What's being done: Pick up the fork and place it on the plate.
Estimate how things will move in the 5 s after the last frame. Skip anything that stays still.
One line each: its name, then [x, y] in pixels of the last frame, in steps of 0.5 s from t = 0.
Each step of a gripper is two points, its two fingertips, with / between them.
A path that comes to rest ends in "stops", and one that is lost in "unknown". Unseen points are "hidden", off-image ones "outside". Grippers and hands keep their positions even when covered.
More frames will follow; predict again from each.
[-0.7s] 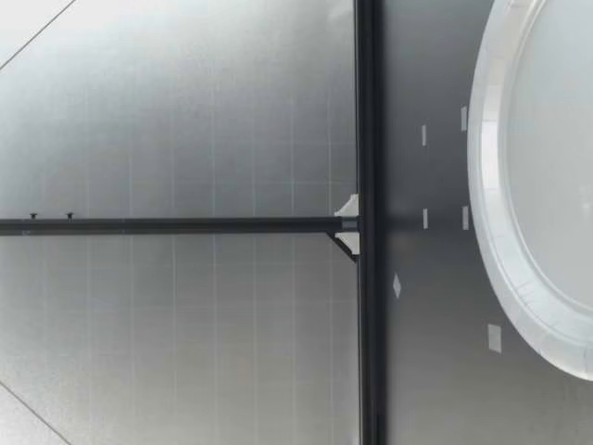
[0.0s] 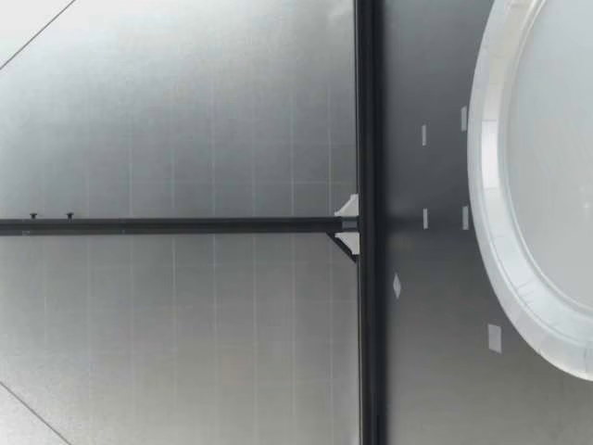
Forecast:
clear plastic fork: hidden hidden hidden hidden hidden hidden hidden hidden [173, 282] [132, 241] [101, 207]
left gripper: outside outside outside outside outside outside outside outside [150, 255]/[174, 259] [117, 213]/[144, 213] [92, 177]/[121, 175]

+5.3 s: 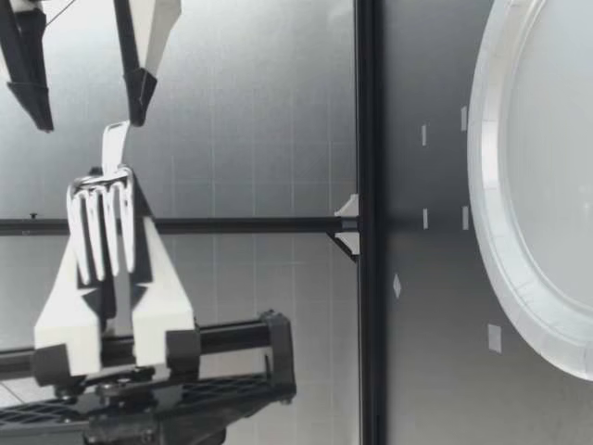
clear plastic fork: [105, 202] [86, 181] [79, 206] [83, 169] [251, 78] [505, 6] [565, 3] stops
left gripper: [96, 172]/[126, 170] [85, 146]/[118, 146] [79, 168]/[112, 165] [141, 276]/[208, 276] [103, 401]/[191, 382] [75, 396]/[165, 354] [75, 367]/[158, 319] [95, 377]/[163, 324] [114, 387]/[168, 328] [95, 423]/[138, 367] [145, 431]/[188, 382]
right gripper: [46, 129]/[137, 124] [98, 130]/[151, 137] [100, 133]/[140, 140] [122, 88]/[158, 91] [193, 3]/[219, 9] outside outside outside [241, 27]/[252, 9] [158, 127]/[170, 123] outside

